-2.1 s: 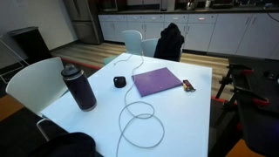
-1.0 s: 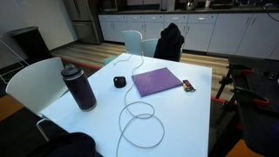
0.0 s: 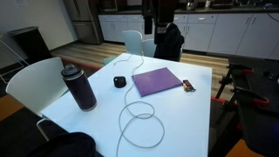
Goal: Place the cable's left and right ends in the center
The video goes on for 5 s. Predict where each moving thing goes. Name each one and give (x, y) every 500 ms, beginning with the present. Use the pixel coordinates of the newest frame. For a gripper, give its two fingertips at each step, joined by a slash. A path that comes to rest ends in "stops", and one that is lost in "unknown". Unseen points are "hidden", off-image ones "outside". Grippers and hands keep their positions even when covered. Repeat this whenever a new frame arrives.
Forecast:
gripper: (149, 34)/(159, 43) (127, 60)/(141, 73) (118, 77)/(138, 90) (125, 87)/(148, 98) (133, 104)/(157, 111) (134, 114)/(158, 119) (133, 124)/(158, 127) (115, 144)/(141, 149) outside outside outside

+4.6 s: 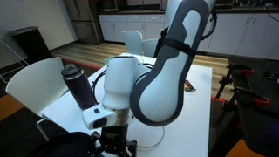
light grey cable: (137, 113) (137, 113) (137, 112) (137, 112) (139, 109) (142, 107) stops
gripper: outside outside outside outside (116, 148)/(118, 149) (134, 111)/(135, 112) (136, 96)/(141, 99) (132, 89)/(144, 100) (136, 58)/(142, 69) (140, 51)/(144, 61) (144, 33)/(141, 41)

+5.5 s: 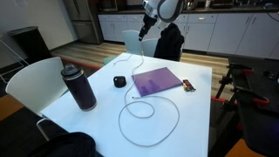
gripper: (145, 35)/(140, 41) (145, 39)/(140, 45) (144, 42)/(139, 48) (141, 45)/(138, 51) (142, 51)/(138, 57) (140, 53)/(137, 57) (138, 55)/(137, 56) (138, 50)/(138, 50) (134, 42)/(133, 42) (129, 46)/(129, 47) (135, 45)/(135, 46)

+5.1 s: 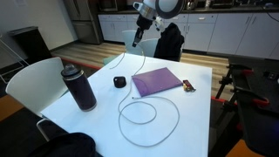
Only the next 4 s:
light grey cable: (142, 107) (143, 107) (144, 107) (146, 108) (146, 112) stops
gripper: (134, 46)/(134, 47) (134, 53)/(134, 53) (141, 56)/(142, 56) (149, 67)/(149, 67) (147, 88)/(148, 88) (143, 97)/(147, 98) (133, 88)/(143, 93) (134, 70)/(142, 78) (141, 62)/(147, 70)

